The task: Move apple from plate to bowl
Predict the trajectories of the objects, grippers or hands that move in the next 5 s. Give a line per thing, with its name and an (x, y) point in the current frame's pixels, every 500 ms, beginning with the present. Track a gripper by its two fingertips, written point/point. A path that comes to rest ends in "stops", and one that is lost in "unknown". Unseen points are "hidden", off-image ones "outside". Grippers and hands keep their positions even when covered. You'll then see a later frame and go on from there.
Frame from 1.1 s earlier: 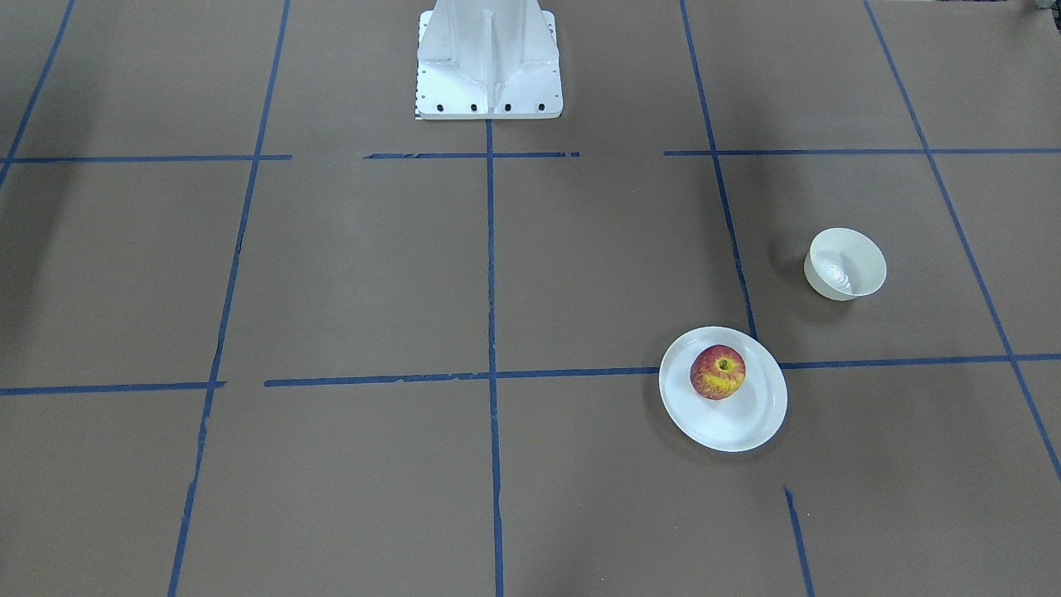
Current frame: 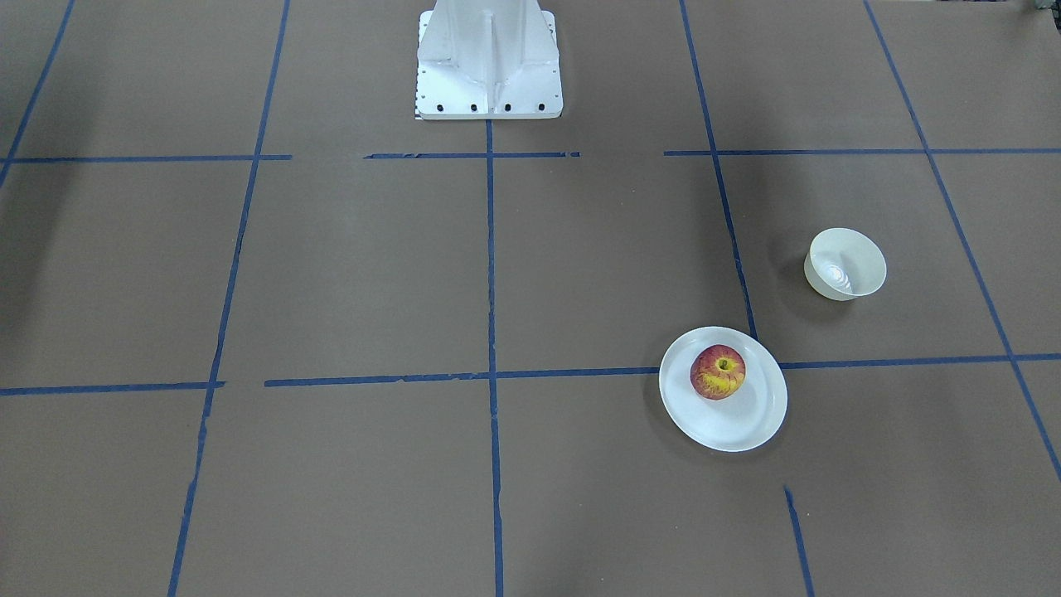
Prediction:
red-yellow apple: (718, 371) (718, 371) (718, 371) (718, 371) (718, 371) (718, 371) (718, 371) (734, 369) (801, 346) (848, 313) (887, 279)
robot's left gripper: outside outside (948, 329)/(875, 319) (822, 354)/(759, 352) (772, 368)/(713, 372) (751, 372)/(695, 377) (742, 372)/(687, 376) (741, 372)/(698, 375) (813, 351)/(766, 351) (913, 278)/(863, 274) (932, 267)/(888, 268)

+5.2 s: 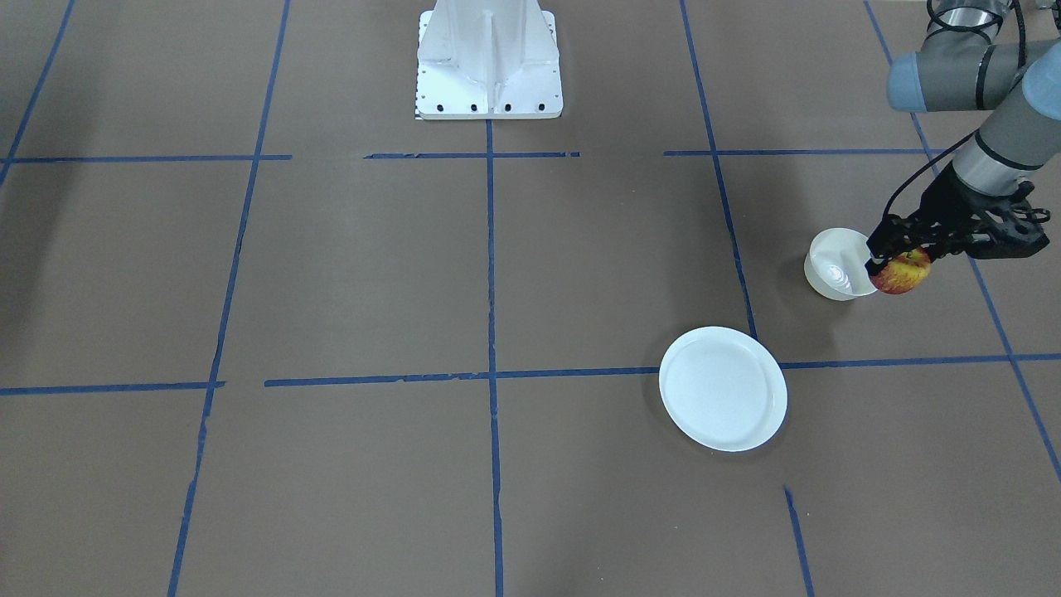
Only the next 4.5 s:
red-yellow apple: (900, 269) (880, 264) (860, 259) (851, 260) stops
robot's left gripper: (916, 272)/(874, 273) (878, 267)/(839, 269) (871, 263)/(833, 265) (879, 260)/(829, 262) (882, 254)/(831, 253) (991, 248)/(929, 239) outside outside stops

